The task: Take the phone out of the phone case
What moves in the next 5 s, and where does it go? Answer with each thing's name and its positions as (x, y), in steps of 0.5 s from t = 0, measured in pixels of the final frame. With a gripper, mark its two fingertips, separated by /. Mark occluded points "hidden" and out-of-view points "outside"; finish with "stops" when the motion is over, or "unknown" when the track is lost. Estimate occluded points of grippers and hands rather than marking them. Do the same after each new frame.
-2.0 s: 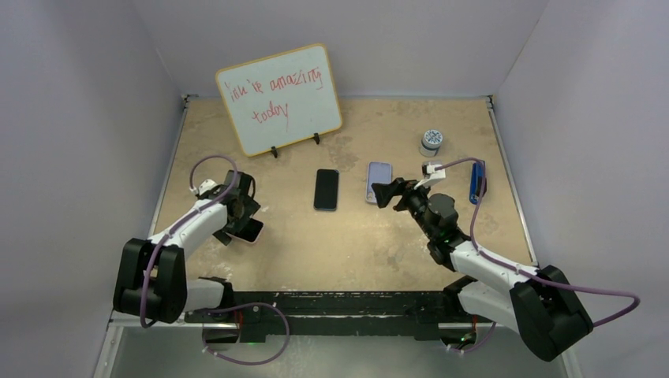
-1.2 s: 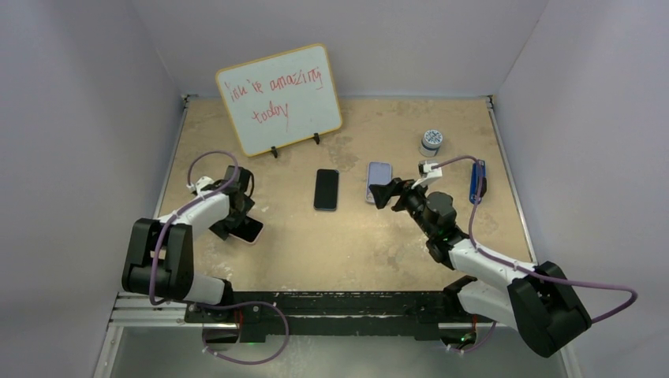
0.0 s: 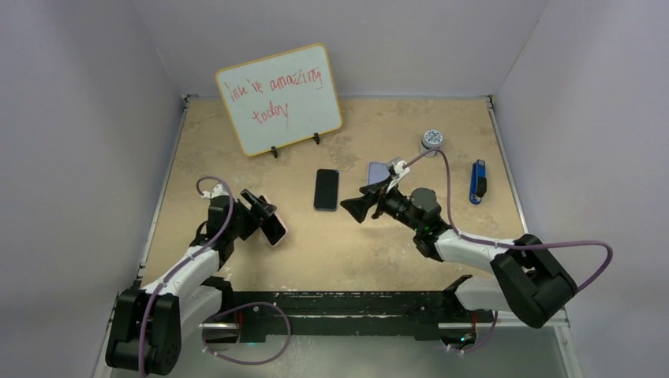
black smartphone: (269, 221) (285, 216) (292, 218) (299, 218) (300, 213) (315, 211) (321, 205) (322, 209) (321, 213) (315, 211) (307, 198)
pink phone case: (269, 221) (285, 216) (292, 218) (299, 218) (300, 213) (315, 211) (321, 205) (322, 209) (321, 213) (315, 211) (307, 198)
robot's left gripper: (258, 221)/(273, 208) (275, 212)/(290, 203) (283, 216)/(299, 207) (290, 215)/(306, 207) (290, 210)/(307, 205) (284, 197)/(306, 200) (295, 194)/(311, 202) (311, 201)/(318, 208) (320, 205)/(322, 208) (314, 202)/(315, 203) (303, 191)/(303, 191)
robot's right gripper: (341, 202)/(358, 189) (311, 221)/(325, 207) (303, 226)/(317, 216) (304, 226)/(312, 221) (305, 225)/(307, 224) (320, 220)/(321, 220) (327, 215)/(328, 214) (329, 220)/(329, 218) (329, 225)/(328, 224) (329, 224)/(328, 215) (329, 218)/(329, 207)

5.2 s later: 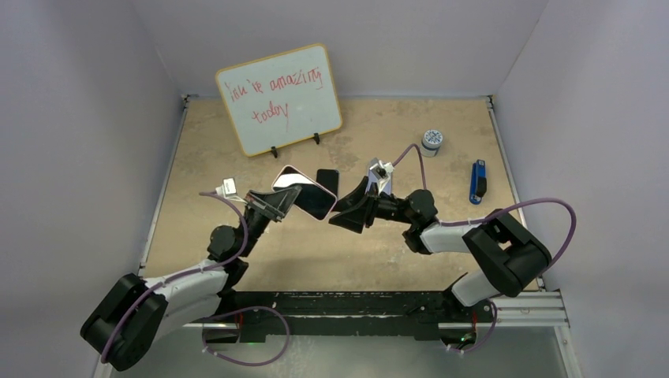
black smartphone: (305, 192) (312, 191) (317, 190) (319, 191) (330, 199) (316, 191) (311, 193) (313, 196) (310, 195) stops
pink phone case: (305, 192) (312, 191) (317, 190) (319, 191) (330, 199) (316, 191) (311, 193) (313, 196) (310, 195) stops
robot's left gripper: (299, 186)/(299, 186) (307, 184)/(307, 184) (313, 184)/(313, 183) (312, 184)/(312, 184) (324, 193)/(325, 192) (311, 183)/(311, 182) (307, 185)/(307, 184) stops
robot's right gripper: (329, 219)/(329, 207) (330, 218)/(331, 208) (331, 216)/(332, 210) (333, 217)/(333, 216) (335, 227)/(335, 227) (334, 229)/(335, 223) (333, 236)/(333, 225) (326, 230)/(326, 215) (321, 224)/(321, 211) stops

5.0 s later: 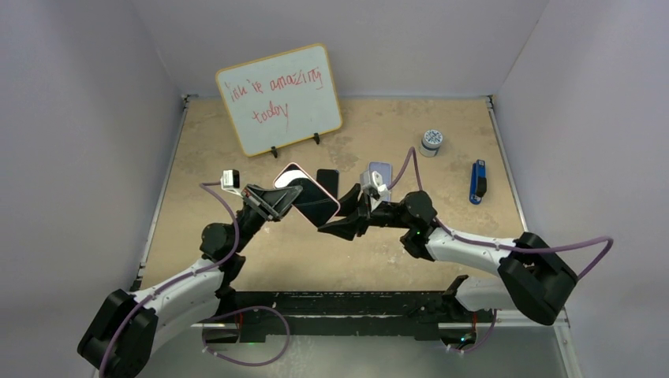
black smartphone: (307, 194) (309, 196) (313, 199) (316, 209) (317, 217) (317, 221) (317, 225) (316, 225) (317, 224) (319, 217) (324, 214)
pink phone case: (307, 194) (309, 196) (313, 199) (316, 209) (317, 217) (317, 221) (317, 225) (316, 225) (317, 224) (319, 217) (324, 214)
robot's left gripper: (303, 187)/(302, 187) (305, 187)/(304, 187) (312, 189)/(312, 189) (318, 199)/(319, 200) (319, 207)/(320, 209) (321, 213)/(321, 216) (321, 218)/(321, 221) (320, 219)/(320, 222) (321, 217)/(321, 219) (322, 209)/(323, 211) (317, 204)/(325, 207)
robot's right gripper: (318, 227)/(317, 214) (319, 228)/(320, 215) (323, 229)/(324, 220) (328, 237)/(329, 220) (330, 244)/(330, 231) (331, 247)/(330, 240) (327, 246)/(326, 241) (327, 245)/(326, 241) (324, 240)/(324, 236) (322, 233)/(322, 231) (330, 229)/(331, 228)

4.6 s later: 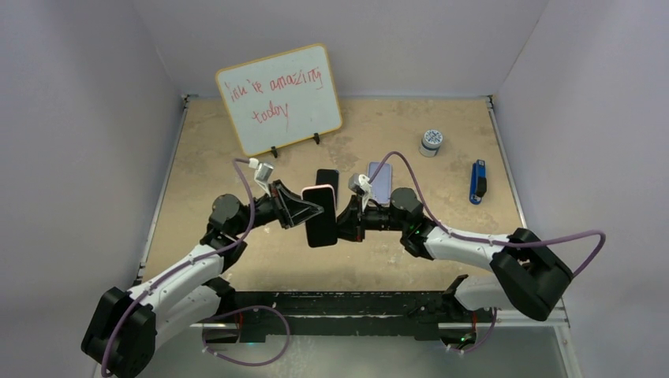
black smartphone: (320, 216) (325, 214) (326, 215) (326, 215) (327, 214) (327, 214) (326, 211) (326, 205) (326, 205) (323, 197) (302, 193)
pink phone case: (320, 216) (325, 214) (326, 215) (326, 215) (327, 214) (327, 214) (327, 211) (327, 205) (328, 206) (330, 201) (362, 170)
robot's left gripper: (323, 208)/(323, 209) (314, 205)/(325, 208) (292, 205)/(312, 207) (298, 214)/(320, 224) (316, 222)/(334, 236) (321, 223)/(335, 235) (323, 223)/(334, 232) (319, 215)/(329, 222) (320, 215)/(321, 216) (314, 210)/(316, 211) (293, 212)/(294, 213)
robot's right gripper: (323, 231)/(323, 229) (331, 229)/(332, 228) (331, 230)/(332, 229) (332, 229)/(333, 229) (332, 229)/(333, 229) (331, 228)/(333, 228) (331, 227)/(332, 226) (330, 222)/(331, 221) (330, 221)/(331, 220) (333, 217)/(334, 217) (366, 184)/(368, 184)

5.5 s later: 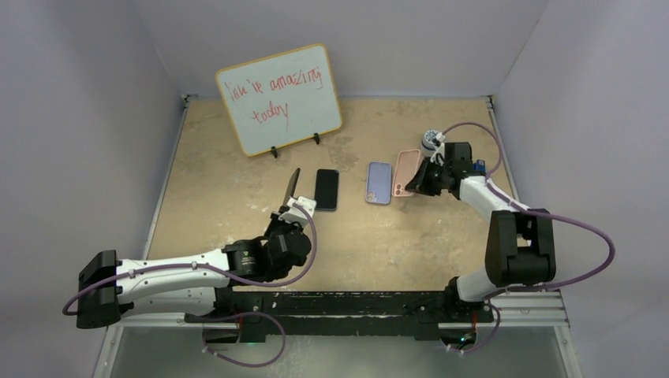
robot's left gripper: (284, 210)/(286, 210) (284, 210)/(286, 211) (284, 210)/(285, 211) (284, 210)/(286, 211) (284, 207)/(286, 207) (294, 204)/(295, 205) (290, 206)/(296, 210) (286, 204)/(301, 215) (282, 200)/(305, 207) (284, 223)/(304, 220) (296, 214)/(315, 210)
robot's right gripper: (407, 188)/(409, 188) (406, 192)/(408, 193) (403, 192)/(406, 193) (406, 188)/(422, 193) (416, 169)/(438, 174) (408, 171)/(432, 172) (414, 173)/(438, 175) (418, 171)/(442, 174) stops

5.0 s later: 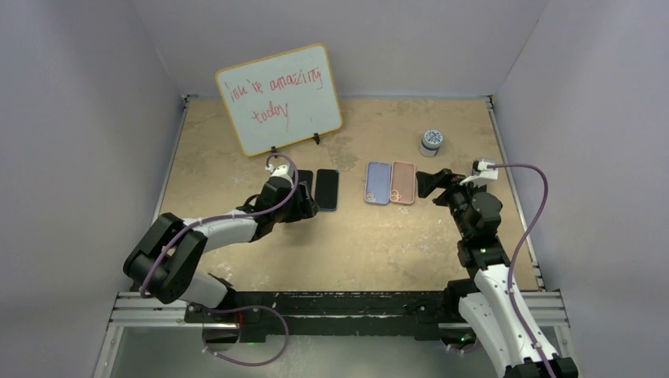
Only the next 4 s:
robot's left gripper: (298, 211)/(317, 208) (281, 186)/(300, 181) (281, 187)/(300, 180) (289, 185)/(307, 179) (293, 186)/(311, 181) (284, 175)/(304, 170) (234, 162)/(261, 158) (169, 180)/(208, 175) (169, 196)/(207, 185)
robot's right gripper: (419, 172)/(444, 175) (419, 172)/(443, 175) (418, 172)/(443, 176) (418, 172)/(442, 176) (418, 172)/(442, 176) (418, 172)/(443, 176) (433, 170)/(461, 175) (467, 176)/(503, 182) (480, 190)/(517, 200)

